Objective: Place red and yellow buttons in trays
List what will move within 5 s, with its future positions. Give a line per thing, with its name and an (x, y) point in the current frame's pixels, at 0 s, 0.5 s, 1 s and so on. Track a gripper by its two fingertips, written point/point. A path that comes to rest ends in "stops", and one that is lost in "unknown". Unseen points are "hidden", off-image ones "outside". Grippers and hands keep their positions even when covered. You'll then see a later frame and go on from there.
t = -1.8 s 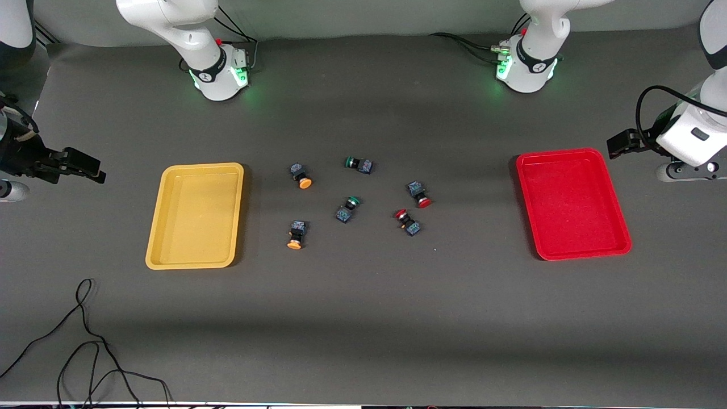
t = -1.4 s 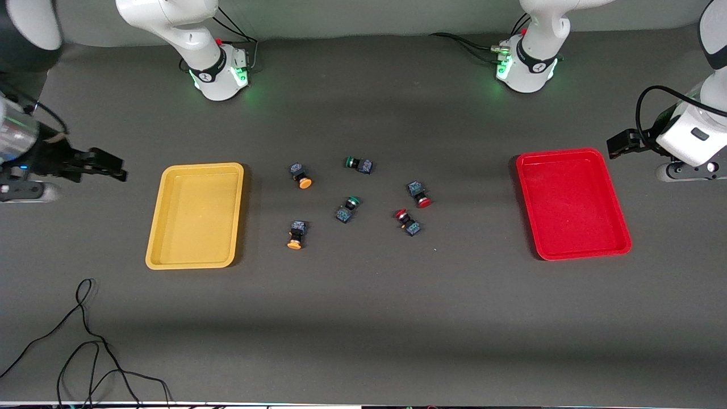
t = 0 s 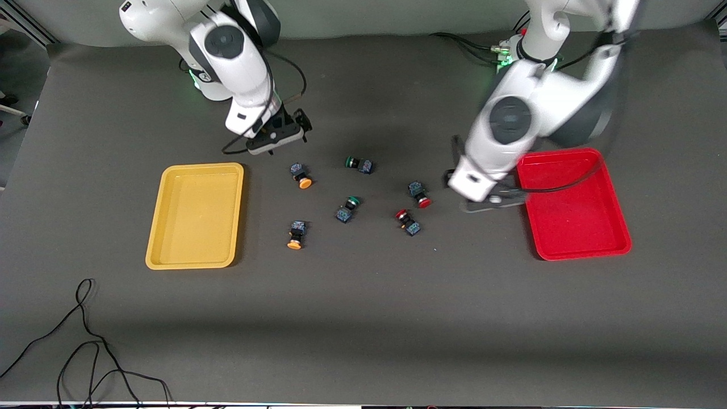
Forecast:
yellow push button: (300, 175) (300, 175) (300, 175) (301, 176) (302, 177) (302, 178) (303, 178) hidden hidden hidden (262, 186)
red push button: (419, 194) hidden hidden hidden hidden hidden (558, 173) stops
robot's left gripper: (457, 186)/(493, 179) (419, 193)/(449, 184) (408, 196)/(436, 188) (418, 198)/(429, 195) (459, 208)/(470, 204) (542, 193)/(554, 191) (548, 180)/(559, 179) (545, 184)/(577, 179) (492, 211)/(526, 203) (409, 229)/(436, 214) (394, 226)/(419, 212)
robot's right gripper: (272, 152)/(304, 140) (283, 178)/(310, 169) (286, 183)/(311, 175) (294, 182)/(304, 178) (289, 176)/(301, 174) (278, 178)/(294, 175) (277, 184)/(307, 179) (295, 183)/(323, 178) (298, 185)/(317, 182) (299, 186)/(311, 185) (280, 181)/(293, 180)

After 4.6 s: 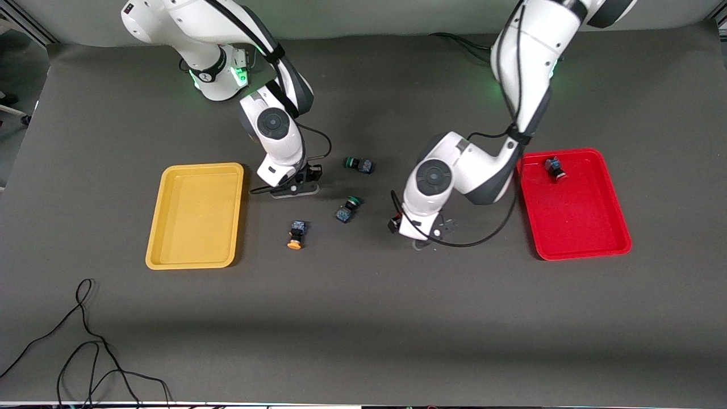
yellow push button: hidden (262, 186) (216, 206) (187, 222) stops
yellow push button: (296, 234) (296, 234) (296, 234) (296, 234) (296, 234) (296, 234) (296, 234) (296, 234) (298, 231) (283, 226) (230, 222)
red push button: (408, 222) hidden hidden hidden (569, 211) (565, 213) stops
robot's left gripper: (400, 227)/(426, 213) (394, 225)/(417, 212) (412, 225)/(421, 220) (499, 223)/(511, 219) (567, 214)/(579, 212) (562, 205)/(574, 203) (582, 209)/(618, 205) (628, 190)/(672, 182) (634, 160)/(681, 152) stops
robot's right gripper: (297, 186)/(309, 184) (265, 187)/(278, 187) (179, 217)/(193, 218) (183, 230)/(195, 229) (175, 234)/(200, 232) (218, 223)/(250, 225) (269, 229)/(298, 237) (283, 237)/(309, 245) (294, 241)/(305, 244) (279, 228)/(290, 230) (205, 226)/(217, 226)

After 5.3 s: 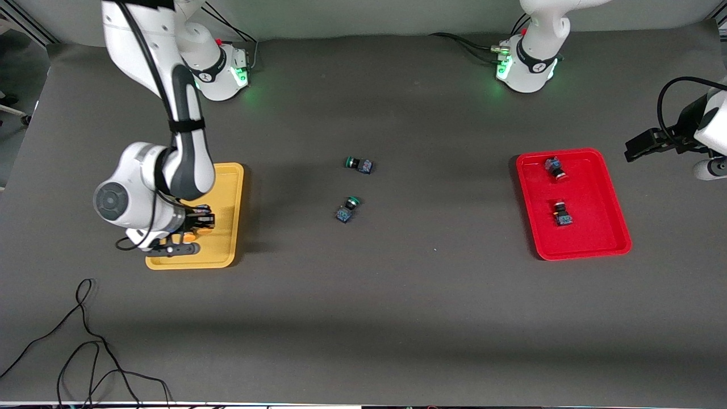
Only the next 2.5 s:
robot's right gripper: (200, 226)/(211, 226) (204, 229)/(223, 227) (181, 228)/(213, 224) (150, 220)/(186, 216) (131, 205)/(171, 206) (88, 191)/(128, 192)

